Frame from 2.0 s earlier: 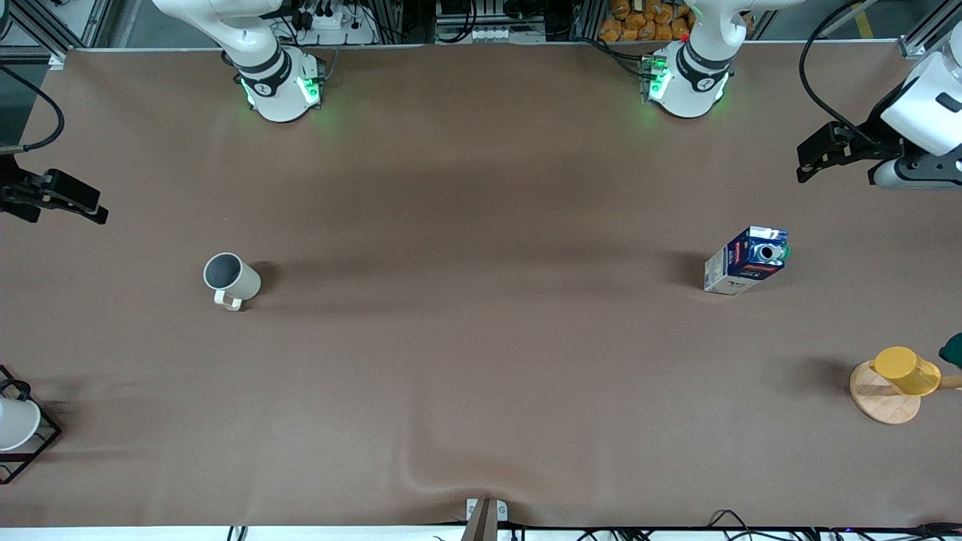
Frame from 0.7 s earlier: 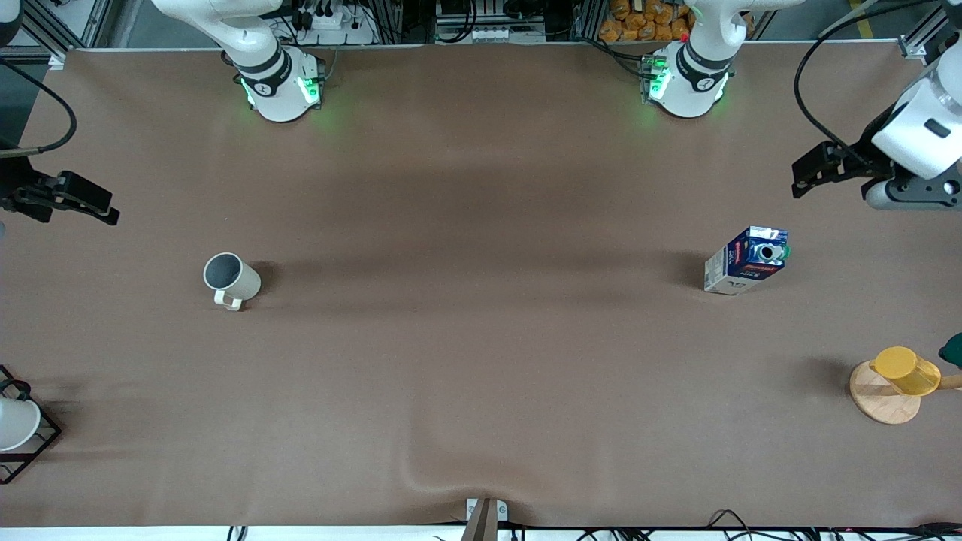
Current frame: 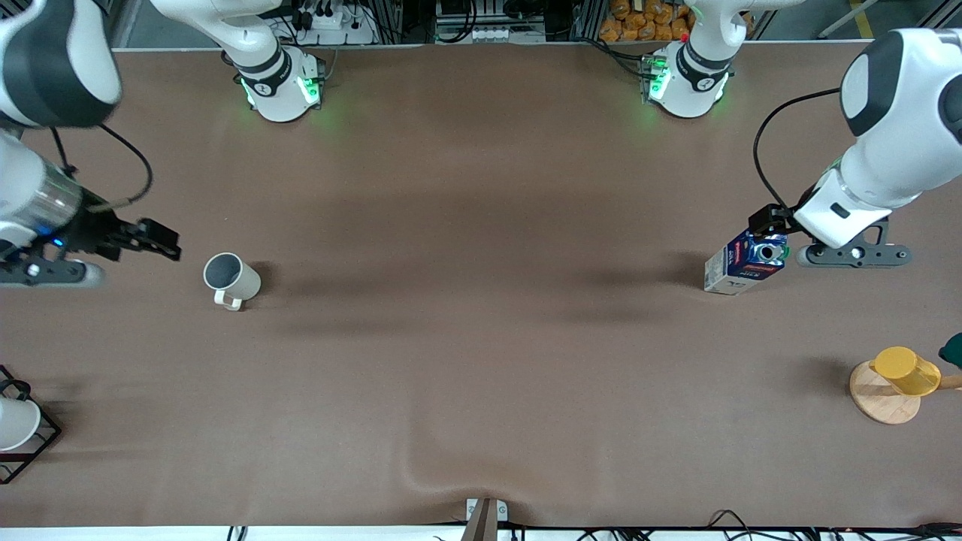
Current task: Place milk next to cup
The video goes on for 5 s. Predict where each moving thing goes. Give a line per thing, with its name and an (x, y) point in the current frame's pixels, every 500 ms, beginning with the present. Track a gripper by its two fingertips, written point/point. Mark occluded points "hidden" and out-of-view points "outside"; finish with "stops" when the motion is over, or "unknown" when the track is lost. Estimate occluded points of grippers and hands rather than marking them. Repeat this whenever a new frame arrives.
white mug: (231, 280) (231, 280) (231, 280) (231, 280) (232, 279) (235, 276) (249, 273) (303, 265) (380, 250) (437, 240) (442, 243)
blue and white milk carton: (746, 260) (746, 260) (746, 260) (746, 260) (746, 260) (746, 260) (746, 260) (737, 261) (709, 263) (675, 261) (628, 248)
robot's left gripper: (757, 239)/(813, 239) (750, 255)/(800, 255) (747, 252)/(795, 252) (757, 250)/(804, 249) (751, 251)/(797, 251) (744, 250)/(789, 250) (742, 251)/(785, 251) (747, 252)/(777, 252) (734, 252)/(763, 254) (667, 241)/(696, 250) (603, 221)/(629, 235)
robot's right gripper: (120, 255)/(176, 255) (190, 270)/(236, 269) (213, 268)/(254, 269) (220, 268)/(259, 269) (240, 273)/(256, 274) (247, 272)/(249, 272) (259, 268)/(261, 268) (318, 253)/(320, 253) (407, 235)/(409, 235) (458, 237)/(460, 237) (448, 240)/(465, 242)

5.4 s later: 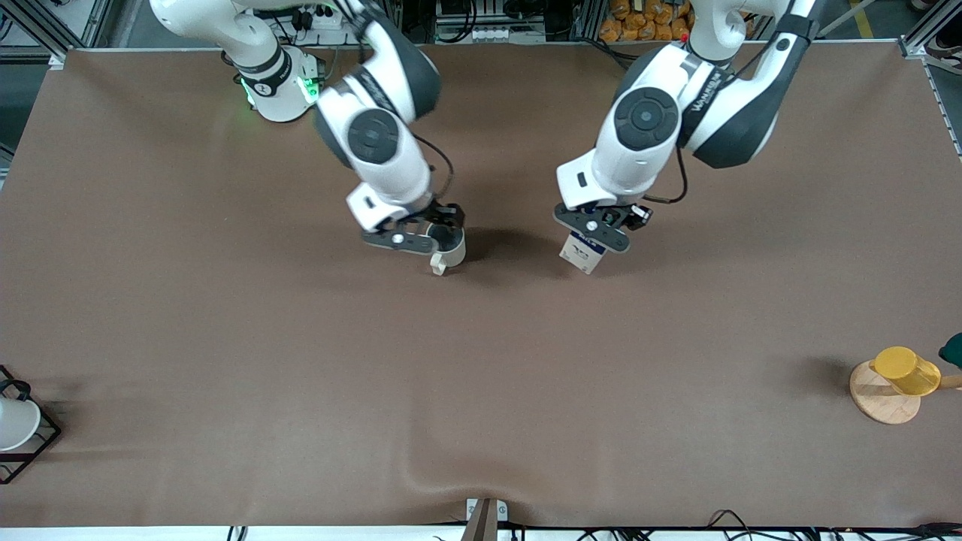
blue and white milk carton: (592, 239) (543, 215) (496, 193) (474, 183) (463, 181) (455, 184) (451, 184) stops
robot's left gripper: (588, 210)/(615, 224) (530, 183)/(557, 193) (482, 171)/(509, 175) (455, 163)/(482, 165) (445, 163)/(470, 164) (440, 169)/(465, 170) (433, 173)/(458, 171) (420, 167)/(463, 164) (457, 154)/(509, 146) (613, 178)/(672, 162) (721, 196)/(782, 182)
robot's right gripper: (409, 220)/(450, 227) (286, 232)/(332, 241) (170, 241)/(222, 249) (71, 217)/(131, 219) (31, 212)/(93, 214) (38, 204)/(99, 205) (38, 204)/(99, 206) (39, 202)/(100, 203) (37, 206)/(98, 208) (37, 209)/(99, 210) (39, 217)/(101, 217)

